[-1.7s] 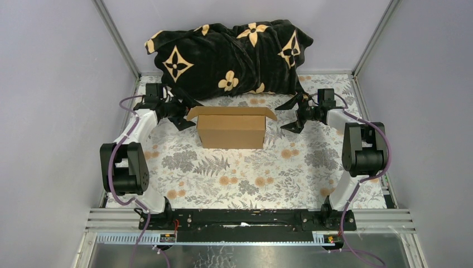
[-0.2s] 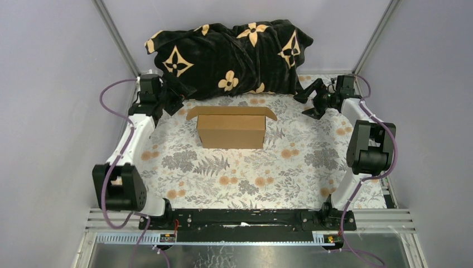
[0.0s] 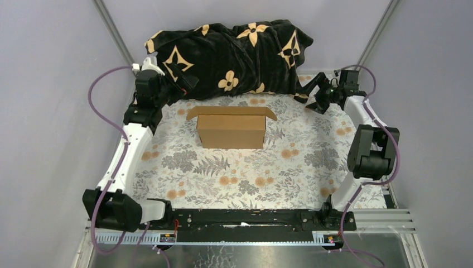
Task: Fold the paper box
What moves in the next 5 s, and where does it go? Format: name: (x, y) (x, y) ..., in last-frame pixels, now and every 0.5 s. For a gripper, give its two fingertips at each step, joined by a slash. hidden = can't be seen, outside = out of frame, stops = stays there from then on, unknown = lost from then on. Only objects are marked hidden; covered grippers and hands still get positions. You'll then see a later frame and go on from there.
robot's left gripper: (181, 89)/(195, 78) (189, 84)/(207, 81) (201, 87)/(224, 89) (202, 97)/(223, 98) (187, 104)/(205, 103) (175, 104)/(194, 103) (180, 104)/(193, 105) (182, 104)/(194, 105) (186, 105)/(193, 106) (189, 107)/(194, 107) (190, 107)/(195, 108)
robot's right gripper: (297, 92)/(306, 106) (271, 97)/(285, 95) (280, 96)/(301, 89) (273, 108)/(292, 100) (275, 110)/(285, 105) (271, 113)/(281, 109) (270, 114)/(278, 109) (269, 111)/(275, 108) stops

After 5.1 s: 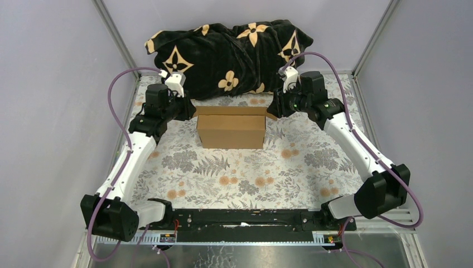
robot's right gripper: (268, 110)/(273, 107) (267, 110)/(272, 107) (267, 109)/(271, 107) (267, 108)/(269, 106) (267, 107)/(267, 107) (266, 106)/(266, 106) (265, 104)/(265, 104) (264, 104)/(264, 104) (262, 103)/(262, 103) stops

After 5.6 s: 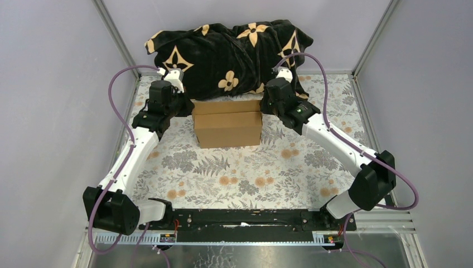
brown cardboard box: (228, 124) (228, 124) (228, 124) (228, 125) (228, 125) (229, 127) (231, 128) (233, 128) (236, 129) (239, 131) (242, 133)
robot's left gripper: (194, 105)/(194, 105) (194, 106)/(194, 106) (195, 107)/(195, 107) (195, 107)/(195, 107) (196, 110)/(196, 110) (197, 113)/(197, 113) (199, 116)/(199, 116) (201, 118)/(202, 118) (206, 121)/(206, 121) (209, 120)/(209, 120) (212, 121)/(212, 121)
robot's right gripper: (261, 104)/(261, 104) (261, 103)/(261, 103) (261, 105)/(261, 105) (261, 105)/(261, 105) (261, 107)/(261, 107) (263, 109)/(263, 109) (264, 114)/(264, 114) (266, 118)/(266, 118) (264, 120)/(271, 121) (261, 125)/(275, 126) (265, 129)/(279, 131)

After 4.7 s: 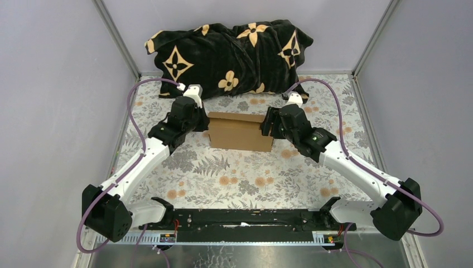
robot's left gripper: (209, 120)/(209, 120) (213, 122)/(213, 122) (216, 123)/(216, 123) (216, 124)/(217, 124) (217, 125)/(219, 125) (215, 125)/(222, 125) (215, 126)/(225, 126) (212, 128)/(227, 129) (208, 126)/(223, 127) (211, 125)/(225, 125) (225, 124)/(225, 124)
robot's right gripper: (261, 126)/(276, 127) (267, 129)/(281, 131) (271, 130)/(287, 133) (271, 124)/(285, 126) (269, 120)/(280, 122) (268, 115)/(278, 117) (269, 117)/(277, 118) (268, 116)/(276, 118) (269, 117)/(275, 118) (269, 120)/(275, 121) (269, 121)/(275, 122)

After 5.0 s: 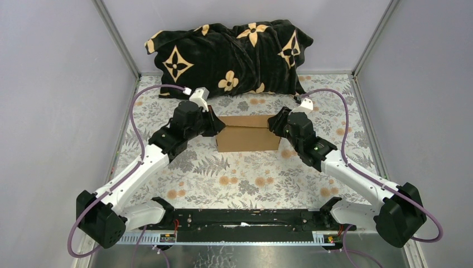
robot's left gripper: (225, 124)/(225, 124) (230, 115)/(230, 115) (229, 123)/(229, 123) (223, 123)/(223, 123) (223, 121)/(223, 121) (223, 121)/(223, 121) (214, 118)/(220, 116) (209, 119)/(209, 119) (209, 116)/(209, 116) (209, 124)/(209, 124) (211, 115)/(211, 115)
robot's right gripper: (269, 121)/(275, 122) (269, 121)/(275, 122) (269, 122)/(275, 123) (267, 122)/(274, 123) (277, 126)/(283, 126) (279, 125)/(280, 125) (278, 123)/(279, 123) (278, 123)/(279, 123) (276, 123)/(277, 123) stops

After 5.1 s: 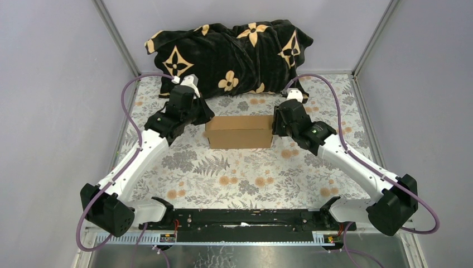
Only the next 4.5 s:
robot's left gripper: (213, 114)/(213, 113) (218, 114)/(219, 113) (226, 117)/(232, 116) (230, 120)/(235, 119) (215, 96)/(234, 93) (189, 115)/(206, 107) (196, 112)/(210, 104) (200, 113)/(213, 104) (203, 115)/(215, 106) (207, 115)/(218, 105)
robot's right gripper: (273, 125)/(281, 125) (262, 116)/(270, 115) (241, 118)/(248, 117) (244, 137)/(250, 135) (241, 115)/(258, 112) (278, 109)/(296, 114) (272, 104)/(283, 112) (268, 106)/(278, 115) (266, 107)/(275, 116) (261, 109)/(270, 117)

